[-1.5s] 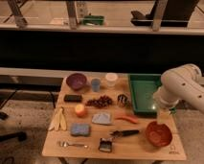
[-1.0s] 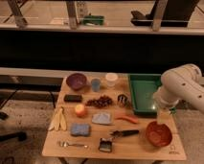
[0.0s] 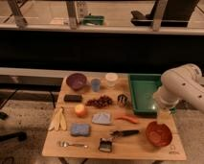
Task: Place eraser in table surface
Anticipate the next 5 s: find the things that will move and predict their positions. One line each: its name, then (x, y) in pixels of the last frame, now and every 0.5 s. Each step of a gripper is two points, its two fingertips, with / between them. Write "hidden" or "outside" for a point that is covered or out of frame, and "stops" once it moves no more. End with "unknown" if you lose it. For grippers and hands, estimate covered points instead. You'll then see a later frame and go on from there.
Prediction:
robot's right gripper: (159, 120)/(153, 97) (159, 120)/(153, 97) (159, 120)/(153, 97) (157, 121)/(150, 98) (147, 123)/(140, 100) (136, 124)/(128, 101) (128, 124)/(120, 101) (123, 124)/(115, 101) (118, 124)/(110, 101) (111, 122)/(105, 100) (105, 120)/(99, 99)

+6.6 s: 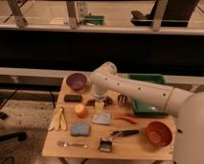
robot's right gripper: (97, 112)/(92, 93) (96, 110)/(91, 92) (95, 111)/(90, 92) (91, 109)/(86, 90) (84, 107)/(79, 89) (82, 106)/(77, 87) (77, 105)/(71, 86) (73, 104)/(66, 86) (70, 105)/(64, 86) (67, 106)/(61, 88) (67, 108)/(62, 91)

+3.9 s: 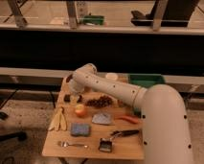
black rectangular eraser: (73, 98) (73, 98) (73, 98) (73, 98) (73, 98) (74, 100) (76, 102) (75, 102) (72, 99) (67, 95) (68, 95)
robot's right gripper: (70, 104)/(64, 86) (67, 105)/(61, 88) (67, 107)/(61, 90) (69, 107)/(64, 91) (73, 106)/(69, 91) (73, 105)/(70, 94) (73, 102)/(71, 97) (72, 100)/(72, 99) (69, 97)/(68, 96) (64, 93)/(63, 92) (65, 93)/(65, 92)

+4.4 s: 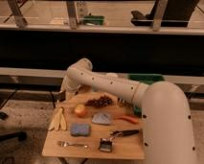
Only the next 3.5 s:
black rectangular eraser: (66, 95) (68, 95) (70, 95) (72, 94) (70, 94) (70, 92) (70, 98) (69, 101)
robot's right gripper: (64, 93)/(63, 92) (65, 93)/(64, 92) (67, 91)/(67, 90) (68, 93)/(68, 91) (67, 95)/(66, 89) (68, 100)/(65, 84) (68, 101)/(65, 84) (68, 102)/(64, 84)

